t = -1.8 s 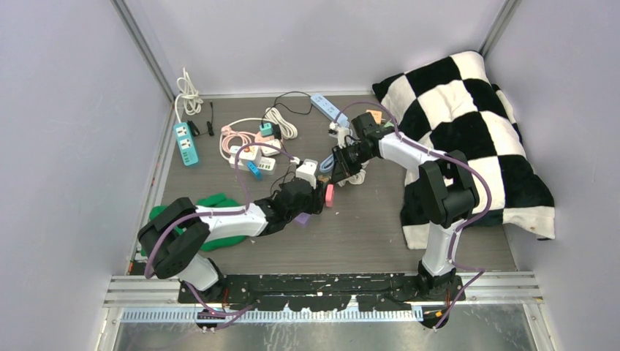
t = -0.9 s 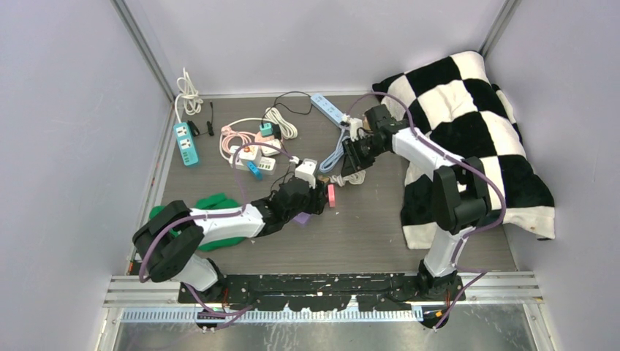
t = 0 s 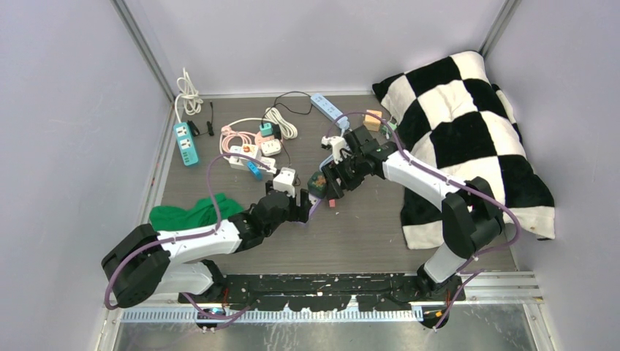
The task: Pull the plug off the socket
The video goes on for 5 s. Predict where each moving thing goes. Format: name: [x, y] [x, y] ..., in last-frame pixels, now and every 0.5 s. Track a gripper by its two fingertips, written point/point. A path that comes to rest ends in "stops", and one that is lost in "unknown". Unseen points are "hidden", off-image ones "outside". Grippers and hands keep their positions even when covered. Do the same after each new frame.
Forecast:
robot's left gripper: [288, 196]/[310, 202] [287, 196]/[309, 202] [287, 196]/[308, 202] [286, 197]/[309, 202] [287, 198]/[309, 204] [293, 194]/[314, 205] [295, 184]/[314, 197] [301, 180]/[319, 195] [306, 173]/[323, 187] [307, 171]/[321, 178] [310, 171]/[322, 176]

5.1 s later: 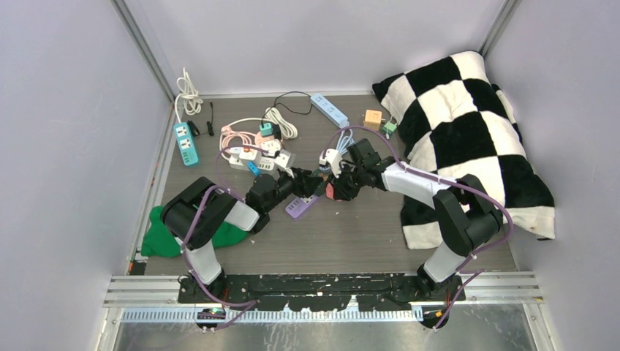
pink plug adapter: [332, 192] [332, 193] [331, 195] [331, 195] [329, 199] [329, 200] [330, 201] [332, 202] [333, 204] stops
dark green cube adapter: [317, 181] [317, 183] [318, 185] [318, 185] [316, 188] [316, 189] [317, 191] [318, 192] [319, 195] stops
robot's left gripper: [311, 171]/[321, 176] [312, 174]/[319, 178] [312, 175]/[318, 179] [313, 175]/[318, 178] [313, 174]/[317, 177] [314, 175]/[318, 178] [316, 176]/[320, 179] [314, 176]/[321, 180] [308, 180]/[320, 187] [302, 190]/[315, 201] [303, 185]/[318, 206]
robot's right gripper: [335, 197]/[337, 193] [335, 199]/[337, 195] [334, 200]/[337, 196] [334, 201]/[337, 197] [332, 205]/[335, 201] [332, 207]/[335, 202] [335, 208]/[337, 203] [336, 209]/[338, 205] [337, 211]/[339, 207] [339, 214]/[341, 209] [341, 214]/[343, 209]

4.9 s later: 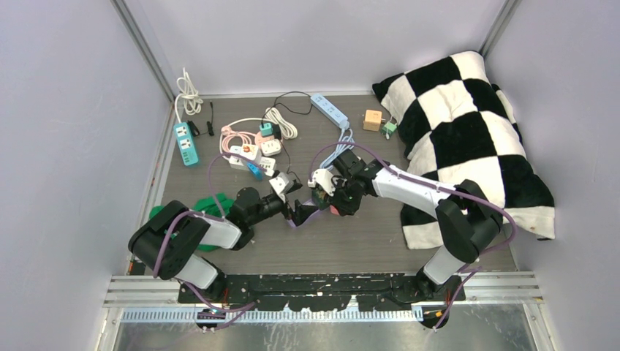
pink plug adapter: [336, 208] [336, 208] [336, 208] [336, 208] [337, 209] [341, 212] [345, 220] [355, 221] [356, 216] [354, 211] [351, 205]
robot's left gripper: [303, 186]/[318, 207] [308, 191]/[322, 213] [315, 186]/[327, 205] [319, 192]/[327, 204] [319, 192]/[328, 205] [319, 192]/[328, 204] [319, 192]/[328, 204] [313, 189]/[328, 207] [304, 177]/[323, 197] [286, 178]/[307, 182] [311, 194]/[327, 193]
robot's right gripper: [342, 214]/[343, 209] [341, 214]/[343, 209] [341, 214]/[343, 209] [342, 214]/[343, 209] [341, 216]/[343, 212] [349, 217]/[351, 213] [351, 229]/[353, 224] [359, 226]/[360, 222] [359, 224]/[360, 221] [357, 216]/[358, 213] [353, 212]/[354, 209]

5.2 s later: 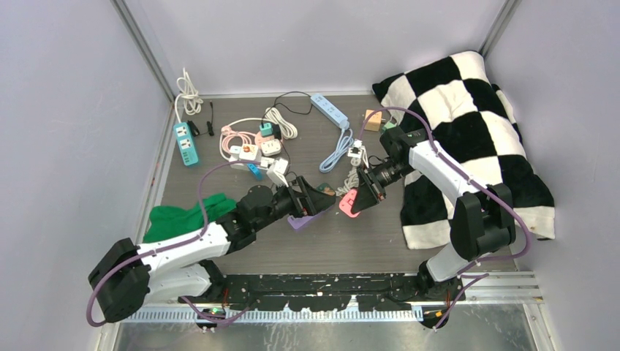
pink plug adapter: [350, 203] [348, 202] [349, 201] [350, 201] [354, 200] [355, 199] [353, 198] [361, 181] [383, 157] [391, 143] [391, 141]
robot's left gripper: [317, 198]/[334, 197] [328, 199]/[341, 198] [339, 201]/[347, 201] [344, 201]/[346, 201] [347, 200]/[349, 201] [346, 200]/[347, 200] [341, 199]/[343, 199] [311, 193]/[325, 195] [271, 198]/[289, 196] [269, 206]/[290, 204] [271, 207]/[293, 206]
robot's right gripper: [352, 211]/[352, 209] [349, 209]/[349, 207] [349, 208]/[349, 206] [349, 208]/[349, 206] [349, 207]/[350, 203] [353, 201]/[354, 198] [355, 198]/[355, 198] [367, 180]/[368, 179] [390, 153]/[393, 153] [391, 143]/[395, 142] [390, 141]/[401, 137]

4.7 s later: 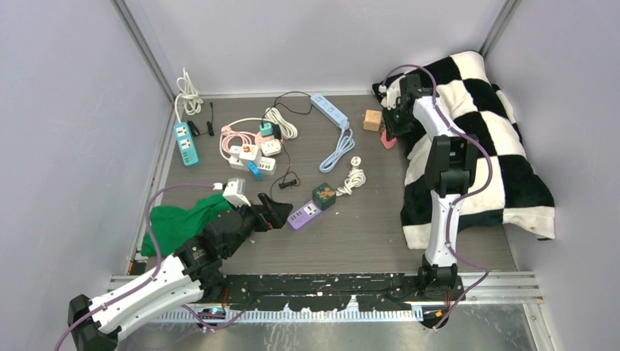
robot's left gripper: [269, 206]/[291, 205] [274, 206]/[297, 206] [288, 189]/[314, 199] [308, 183]/[331, 197] [312, 182]/[336, 191] [307, 174]/[333, 179] [307, 177]/[332, 187] [317, 182]/[340, 197] [318, 188]/[335, 200] stops
robot's right gripper: [389, 140]/[393, 138] [392, 141]/[405, 135] [386, 133]/[398, 128] [370, 177]/[378, 172] [366, 177]/[372, 173] stops

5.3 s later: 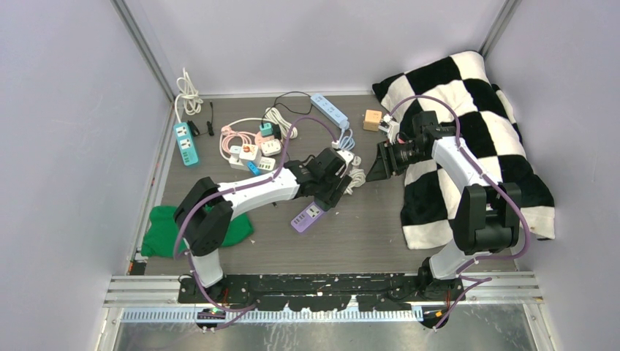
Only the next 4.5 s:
purple power strip: [313, 212] [314, 214] [315, 213] [321, 207] [329, 198] [335, 192] stops
dark green cube adapter: [326, 198] [326, 199] [322, 195] [320, 188] [321, 182] [324, 178] stops
white coiled cord: [353, 177] [353, 177] [348, 176] [342, 171] [338, 163] [336, 158] stops
robot's left gripper: [321, 191]/[337, 201] [321, 193]/[336, 203] [313, 193]/[329, 198] [310, 189]/[325, 185] [311, 183]/[323, 173] [313, 180]/[324, 169] [315, 177]/[325, 165] stops
robot's right gripper: [367, 179]/[373, 176] [367, 179]/[373, 176] [366, 178]/[372, 175] [355, 181]/[360, 181] [343, 184]/[350, 184] [335, 192]/[345, 192] stops

